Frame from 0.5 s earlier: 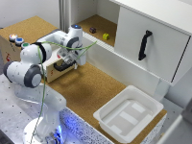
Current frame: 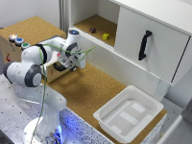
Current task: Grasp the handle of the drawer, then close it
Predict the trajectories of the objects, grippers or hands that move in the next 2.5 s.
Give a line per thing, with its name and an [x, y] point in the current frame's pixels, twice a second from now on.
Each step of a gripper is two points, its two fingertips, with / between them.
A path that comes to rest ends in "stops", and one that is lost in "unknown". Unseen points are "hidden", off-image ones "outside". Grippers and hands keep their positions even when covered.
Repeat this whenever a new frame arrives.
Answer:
wooden drawer with black handle: [56, 63] [53, 61] [48, 58] [43, 54] stops
gripper: [76, 65]/[75, 65] [71, 62]/[71, 62] [66, 59]/[66, 59] [62, 53]/[62, 53] [62, 52]/[62, 52] [68, 54]/[65, 51]

